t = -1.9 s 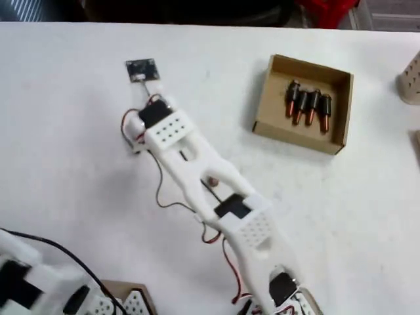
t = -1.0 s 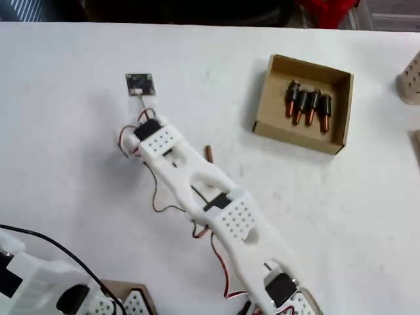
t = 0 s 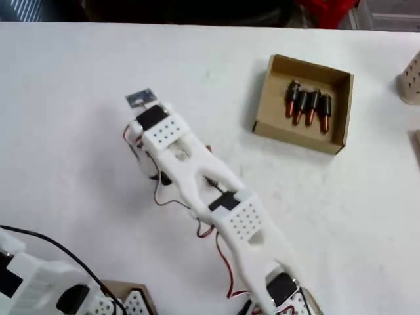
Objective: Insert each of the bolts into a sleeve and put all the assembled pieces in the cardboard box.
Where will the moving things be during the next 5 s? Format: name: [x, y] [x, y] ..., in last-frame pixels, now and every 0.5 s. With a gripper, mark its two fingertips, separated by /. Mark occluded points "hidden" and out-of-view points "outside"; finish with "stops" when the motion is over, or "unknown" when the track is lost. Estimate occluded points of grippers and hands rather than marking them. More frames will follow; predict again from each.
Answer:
black sleeve: [164, 179] [199, 186] [235, 194] [270, 202] [270, 202] [271, 203] hidden hidden hidden hidden hidden
left gripper: outside outside outside [73, 190]/[81, 190] [79, 192]/[87, 192] [79, 192]/[87, 192] [79, 192]/[87, 192] [86, 190]/[94, 191] [133, 187]/[140, 191] [178, 186]/[184, 191] [198, 180]/[203, 186]
right gripper: [159, 181]/[169, 175] [195, 188]/[205, 183] [231, 195]/[241, 191] [267, 202]/[278, 199] [267, 202]/[278, 199] [268, 204]/[279, 201] [269, 204]/[280, 201] [277, 207]/[287, 206] [293, 211]/[303, 212] [305, 214]/[316, 216] [307, 213]/[318, 216]

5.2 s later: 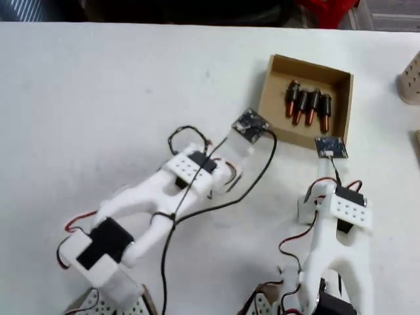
copper bolt: [211, 167] hidden hidden hidden hidden hidden hidden hidden hidden [199, 148] [189, 149]
left gripper: [201, 175]/[207, 181] [199, 172]/[206, 179] [205, 169]/[213, 177] [209, 162]/[226, 177] [206, 161]/[227, 185] [205, 160]/[223, 175] [206, 161]/[220, 171] [207, 162]/[218, 166] [207, 159]/[215, 160] [200, 142]/[208, 146] [190, 135]/[198, 139]
right gripper: [308, 213]/[318, 216] [308, 213]/[318, 216] [308, 213]/[318, 216] [308, 213]/[318, 216] [308, 214]/[318, 217] [309, 214]/[319, 217] [313, 216]/[324, 219] [318, 217]/[328, 221] [322, 219]/[331, 222] stops

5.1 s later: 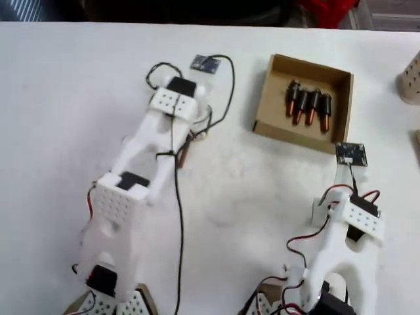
copper bolt: [186, 149] [173, 131] [160, 114] [147, 99] [140, 95] [144, 93] [165, 92] [191, 117] [196, 129] [204, 119] [205, 112]
black sleeve: hidden hidden hidden [215, 154] [199, 143] [198, 143] [198, 148] [198, 148] hidden hidden hidden
left gripper: [188, 135]/[196, 138] [172, 122]/[181, 124] [157, 110]/[165, 111] [143, 99]/[151, 99] [135, 96]/[144, 96] [139, 94]/[148, 94] [160, 90]/[170, 91] [185, 114]/[196, 117] [190, 126]/[201, 130] [199, 114]/[210, 118] [200, 105]/[212, 110]
right gripper: [321, 219]/[331, 222] [282, 197]/[293, 197] [244, 175]/[255, 172] [209, 154]/[221, 149] [193, 142]/[205, 136] [192, 142]/[204, 136] [192, 147]/[203, 141] stops

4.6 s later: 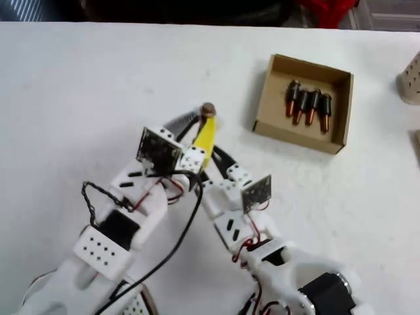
copper bolt: [205, 117] [205, 110] [205, 119] [203, 125] [200, 134] [199, 145] [206, 143] [213, 134] [231, 129] [284, 112] hidden
black sleeve: hidden hidden hidden hidden [197, 149] [198, 150] [205, 149] [211, 140] [230, 134] [284, 114] hidden
left gripper: [201, 112]/[212, 116] [200, 104]/[212, 108] [200, 114]/[211, 118] [198, 120]/[209, 125] [192, 128]/[212, 136] [181, 138]/[219, 152] [174, 148]/[213, 158] [176, 123]/[202, 127] [145, 134]/[155, 131] [133, 161]/[141, 161] [124, 175]/[133, 176]
right gripper: [192, 147]/[203, 141] [192, 147]/[203, 141] [192, 147]/[203, 141] [191, 148]/[203, 142] [191, 149]/[203, 142] [192, 148]/[205, 142] [199, 146]/[211, 141] [205, 137]/[218, 133] [224, 132]/[237, 129] [278, 113]/[290, 111] [312, 102]/[323, 102]

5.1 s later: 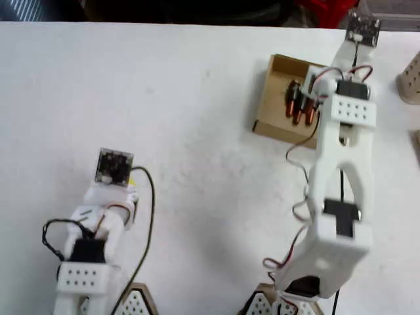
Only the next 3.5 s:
left gripper: [122, 177]/[131, 178] [120, 182]/[129, 183] [120, 182]/[129, 183] [120, 182]/[129, 183] [120, 182]/[129, 183] [119, 187]/[127, 189] [112, 205]/[120, 206] [110, 209]/[118, 210]
right gripper: [318, 100]/[329, 101] [302, 104]/[314, 106] [317, 95]/[329, 97] [331, 85]/[345, 89] [340, 131]/[353, 135] [314, 194]/[324, 196] [297, 223]/[305, 224] [293, 229]/[301, 230]

